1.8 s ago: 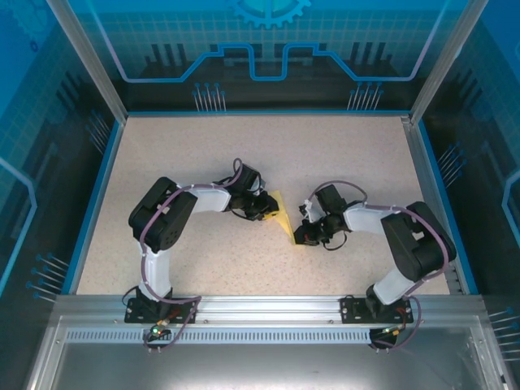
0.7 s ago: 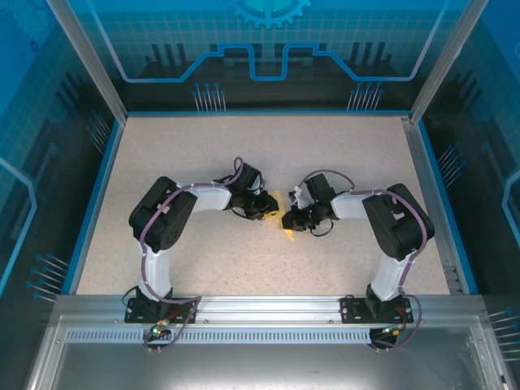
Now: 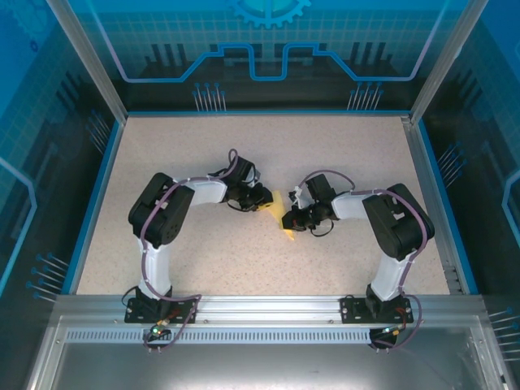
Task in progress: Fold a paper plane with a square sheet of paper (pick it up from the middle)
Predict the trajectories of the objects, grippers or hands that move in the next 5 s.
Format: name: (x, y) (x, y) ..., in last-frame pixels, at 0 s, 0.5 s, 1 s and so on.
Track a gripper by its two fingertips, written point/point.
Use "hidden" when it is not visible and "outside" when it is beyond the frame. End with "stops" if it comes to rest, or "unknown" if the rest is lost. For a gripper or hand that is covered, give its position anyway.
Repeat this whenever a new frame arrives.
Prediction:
yellow paper plane: (277, 207) (277, 207) (277, 207) (277, 207) (277, 207) (277, 208) (278, 209) (279, 209) (279, 209) (282, 206) (293, 201)
robot's left gripper: (267, 205)/(271, 203) (265, 201)/(269, 199) (255, 188)/(259, 186) (261, 192)/(265, 190) (272, 202)/(276, 200) (266, 198)/(269, 196) (252, 188)/(261, 185) (260, 203)/(275, 198) (270, 215)/(281, 212) (276, 210)/(276, 209) (285, 200)/(285, 200)
robot's right gripper: (282, 228)/(282, 228) (282, 228)/(282, 228) (282, 228)/(282, 228) (282, 228)/(282, 228) (282, 228)/(282, 228) (282, 229)/(282, 229) (282, 225)/(283, 225) (292, 215)/(301, 215) (301, 217)/(314, 218) (305, 213)/(321, 216) (308, 206)/(323, 211)

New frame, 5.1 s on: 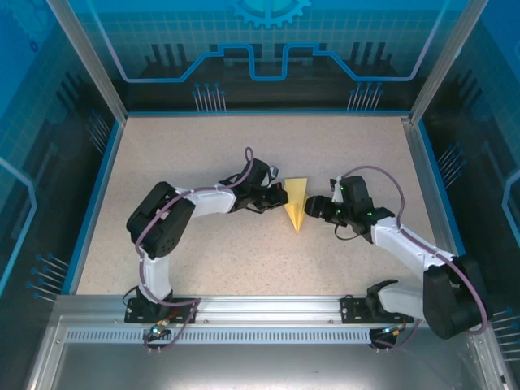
yellow paper plane: (295, 200) (288, 206) (288, 206) (288, 205) (288, 203) (289, 202) (286, 198) (269, 177) (262, 174) stops
robot's left gripper: (287, 201)/(287, 201) (281, 208)/(282, 208) (280, 208)/(281, 208) (280, 208)/(281, 208) (271, 207)/(278, 204) (227, 196)/(243, 187) (214, 200)/(237, 188) (199, 205)/(222, 192) (198, 207)/(222, 195) (197, 208)/(222, 195) (193, 200)/(218, 187)
robot's right gripper: (307, 206)/(322, 211) (298, 213)/(307, 215) (285, 212)/(293, 213) (285, 213)/(293, 214) (291, 211)/(292, 211) (290, 214)/(294, 214) (291, 213)/(291, 213) (270, 184)/(270, 184) (263, 185)/(267, 185) (262, 187)/(269, 186) (259, 164)/(277, 162)

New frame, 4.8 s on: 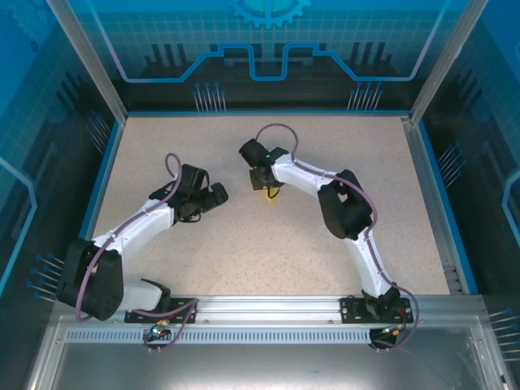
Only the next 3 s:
robot's left gripper: (196, 209)/(221, 196) (176, 191)/(202, 177) (143, 203)/(170, 188) (154, 193)/(182, 187) (169, 184)/(195, 182) stops
robot's right gripper: (260, 183)/(272, 182) (278, 149)/(308, 148) (366, 177)/(396, 186) (359, 189)/(388, 194) (346, 181)/(374, 181) (342, 180)/(370, 179) (342, 180)/(370, 179)

